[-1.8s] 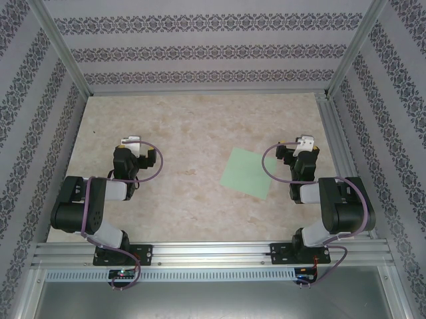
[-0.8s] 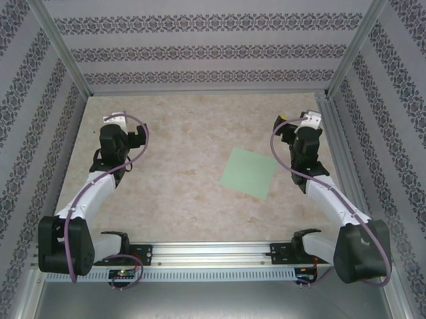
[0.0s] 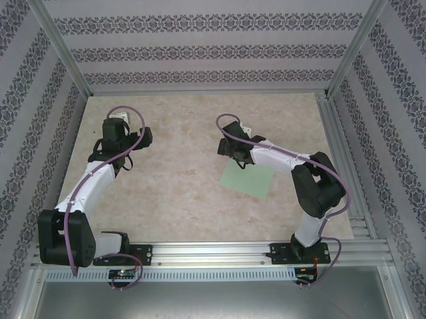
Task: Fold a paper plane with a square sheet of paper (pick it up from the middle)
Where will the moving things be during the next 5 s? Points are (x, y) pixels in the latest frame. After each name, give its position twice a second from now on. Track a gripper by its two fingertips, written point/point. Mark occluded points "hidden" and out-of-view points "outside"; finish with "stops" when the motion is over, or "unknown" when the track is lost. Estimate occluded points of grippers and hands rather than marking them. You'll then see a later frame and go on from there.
light green paper sheet: (249, 173) (242, 168) (233, 164) (227, 162) stops
robot's right gripper: (224, 148)/(242, 153) (228, 156)/(245, 162) (205, 151)/(222, 155) (202, 158)/(217, 159) (210, 157)/(232, 155) (213, 164)/(235, 161) (213, 166)/(232, 162) (216, 164)/(232, 162) (217, 160)/(238, 158) (216, 157)/(236, 155) (217, 157)/(233, 155)

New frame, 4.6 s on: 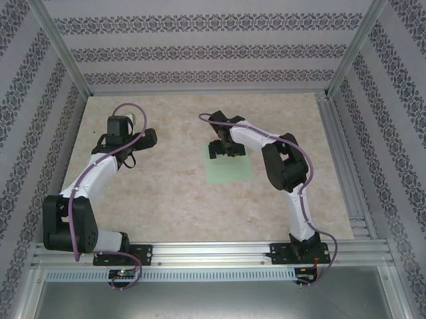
light green paper sheet: (227, 161) (227, 160) (208, 150) (208, 152) (213, 162) (218, 165) (218, 165) (218, 167) (219, 166) (223, 166) (223, 167)
robot's left gripper: (130, 141)/(152, 135) (131, 141)/(153, 136) (153, 148)/(172, 142) (185, 159)/(202, 155) (196, 160)/(205, 157) (207, 160)/(211, 159) (213, 166)/(214, 165) (213, 168)/(214, 167) (214, 166)/(216, 165) (211, 161)/(218, 159) (209, 158)/(216, 156)
robot's right gripper: (216, 157)/(236, 155) (218, 156)/(232, 155) (209, 145)/(212, 146) (210, 146)/(213, 148) (214, 159)/(219, 162) (218, 159)/(223, 161) (219, 159)/(225, 162) (221, 160)/(232, 164) (222, 165)/(231, 167) (227, 165)/(233, 167) (227, 166)/(234, 167)

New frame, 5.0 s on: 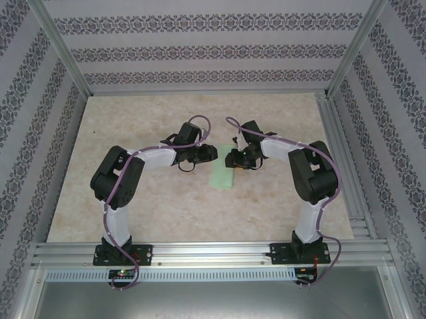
robot's left gripper: (209, 158)/(216, 156) (206, 156)/(213, 154) (207, 157)/(214, 155) (208, 159)/(215, 157) (211, 161)/(216, 159) (215, 162)/(220, 161) (217, 166)/(220, 166) (215, 168)/(218, 167) stops
robot's right gripper: (227, 166)/(234, 167) (228, 167)/(234, 168) (228, 167)/(234, 168) (228, 168)/(234, 168) (228, 168)/(234, 168) (228, 168)/(235, 168) (228, 168)/(235, 168) (227, 167)/(234, 167) (229, 157)/(234, 158) (227, 168)/(230, 169) (228, 168)/(231, 169)

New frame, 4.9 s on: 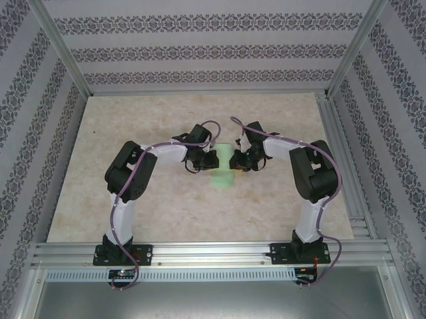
robot's right gripper: (230, 169)/(233, 169) (226, 179)/(229, 179) (228, 185)/(231, 186) (226, 163)/(228, 164) (231, 161)/(233, 162) (228, 152)/(230, 153) (231, 151)/(233, 152) (232, 150)/(234, 151) (231, 145)/(233, 146) (233, 145)/(236, 146) (227, 171)/(229, 172)

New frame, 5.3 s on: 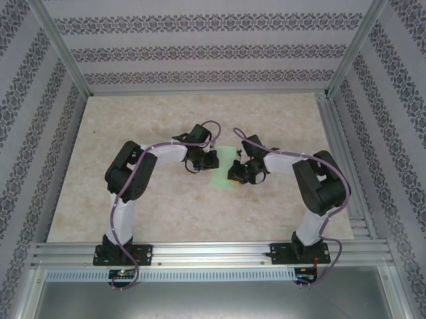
light green paper sheet: (224, 167) (217, 167) stops
robot's left gripper: (215, 168)/(217, 168) (209, 167)/(213, 166) (212, 162)/(217, 161) (214, 169)/(217, 168) (219, 173)/(222, 172) (225, 178)/(228, 177) (222, 181)/(223, 181) stops
robot's right gripper: (228, 180)/(230, 180) (218, 180)/(220, 181) (223, 168)/(225, 169) (221, 155)/(222, 155) (222, 158)/(224, 159) (223, 157)/(225, 158) (224, 159)/(226, 160) (222, 167)/(224, 167) (223, 164)/(224, 165) (229, 148)/(231, 148) (227, 147)/(229, 148)

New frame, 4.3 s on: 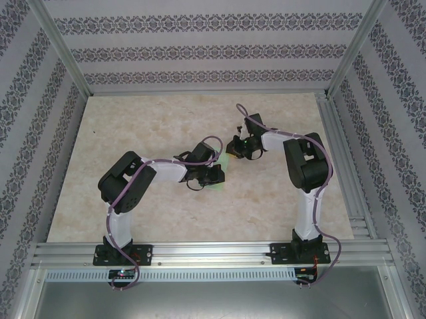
robot's left gripper: (222, 182)/(223, 181) (222, 182)/(223, 182) (222, 182)/(223, 182) (226, 173)/(229, 172) (224, 179)/(226, 178) (221, 186)/(223, 185) (221, 191)/(223, 190) (216, 191)/(219, 191) (197, 177)/(207, 173) (197, 183)/(208, 178) (203, 185)/(211, 181)
robot's right gripper: (226, 153)/(227, 154) (231, 143)/(233, 143) (221, 160)/(223, 161) (222, 162)/(224, 162) (223, 162)/(224, 162) (222, 161)/(224, 162) (222, 161)/(224, 162) (222, 160)/(224, 161) (222, 146)/(228, 148) (221, 152)/(227, 154) (221, 154)/(226, 157)

